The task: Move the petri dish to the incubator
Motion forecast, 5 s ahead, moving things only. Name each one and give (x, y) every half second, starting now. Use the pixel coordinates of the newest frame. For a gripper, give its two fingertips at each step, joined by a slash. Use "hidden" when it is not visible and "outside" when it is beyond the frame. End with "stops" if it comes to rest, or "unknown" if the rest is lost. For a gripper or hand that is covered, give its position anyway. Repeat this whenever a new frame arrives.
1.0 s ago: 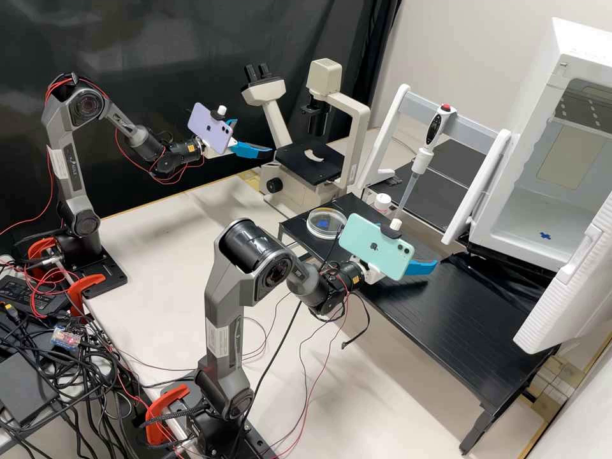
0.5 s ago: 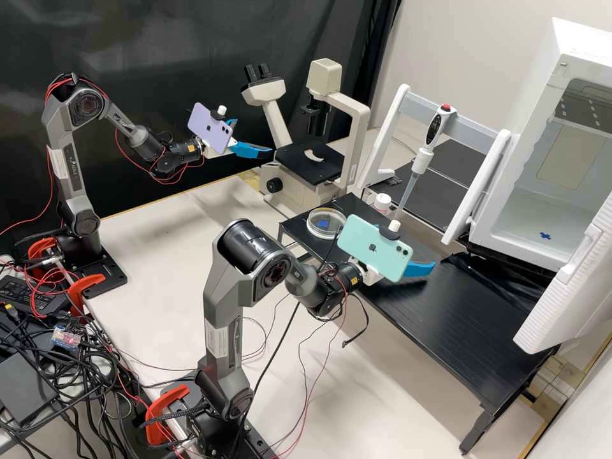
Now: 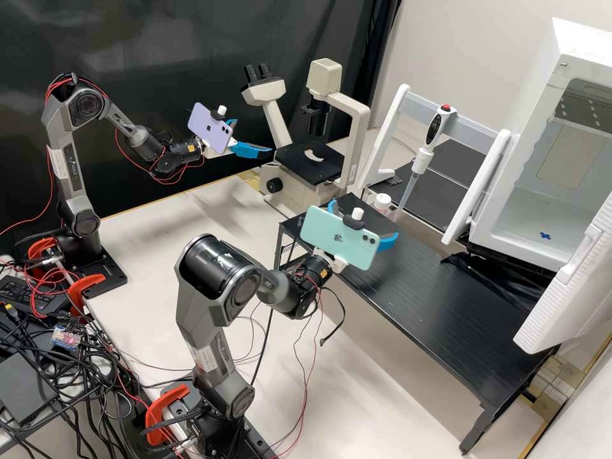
clear petri dish: (326, 223) (326, 223) (326, 223) (326, 223) (326, 223) (328, 222) (369, 239) (452, 263) (522, 265) (543, 251) (551, 237)
robot's right gripper: (397, 237)/(343, 206) (356, 233)/(302, 212) (345, 231)/(317, 221) (348, 232)/(320, 221) (347, 230)/(319, 219) (348, 230)/(320, 219) (388, 248)/(360, 232) (470, 277)/(442, 253) (541, 280)/(512, 253) (569, 267)/(542, 241) (572, 252)/(545, 228)

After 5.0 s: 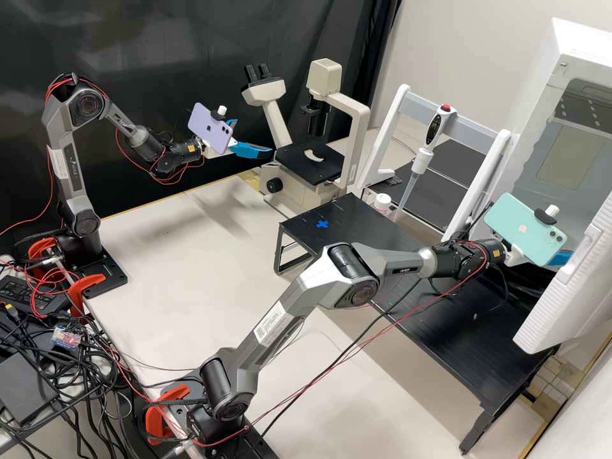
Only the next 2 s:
robot's right gripper: (572, 252)/(545, 228) (580, 260)/(528, 219) (573, 263)/(521, 223) (570, 280)/(520, 232) (534, 289)/(483, 235)

